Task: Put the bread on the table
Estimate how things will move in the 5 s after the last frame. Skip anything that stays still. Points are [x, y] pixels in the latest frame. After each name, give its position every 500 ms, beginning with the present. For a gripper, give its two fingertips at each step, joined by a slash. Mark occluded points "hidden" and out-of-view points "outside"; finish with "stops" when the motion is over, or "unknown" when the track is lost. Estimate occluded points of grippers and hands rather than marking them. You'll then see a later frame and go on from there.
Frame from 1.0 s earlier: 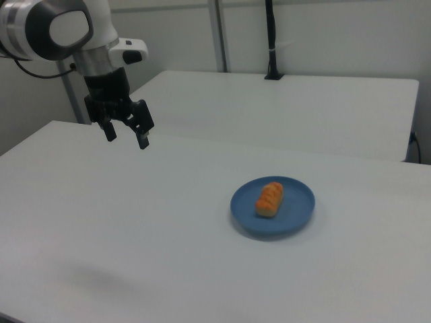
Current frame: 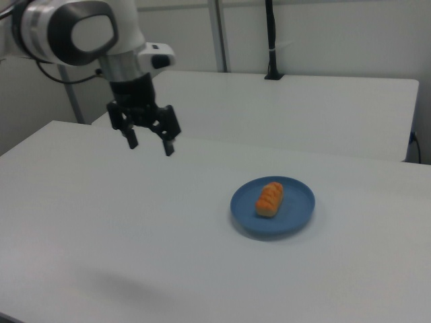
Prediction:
golden bread loaf: [269, 199] [269, 199] [269, 199] [269, 199] [269, 199] [270, 196] [267, 191] [237, 178] [207, 165] [156, 158] [96, 171]
gripper: [170, 153]/[137, 147] [250, 163]/[216, 158] [283, 180]/[252, 173] [282, 197]/[255, 189] [281, 200]/[257, 192] [279, 200]/[261, 193] [278, 189]/[267, 186] [271, 169]/[260, 165] [234, 163]/[223, 160] [162, 153]/[152, 151] [96, 168]/[86, 165]

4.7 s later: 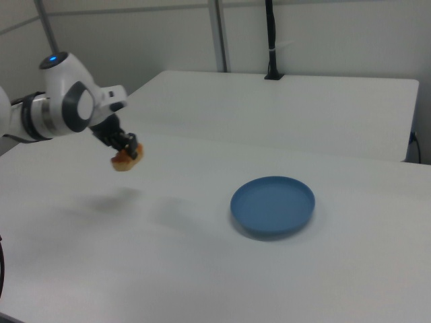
golden bread loaf: [128, 157] [72, 181] [18, 203] [10, 209] [2, 214] stops
gripper: [134, 156]/[124, 154] [67, 182]/[59, 180] [22, 203]/[13, 200] [8, 214]/[0, 210] [3, 213]/outside [2, 201]/outside [33, 175]/[16, 168] [86, 154]/[66, 148] [115, 143]/[89, 138] [153, 148]/[122, 142] [153, 151]/[123, 146]

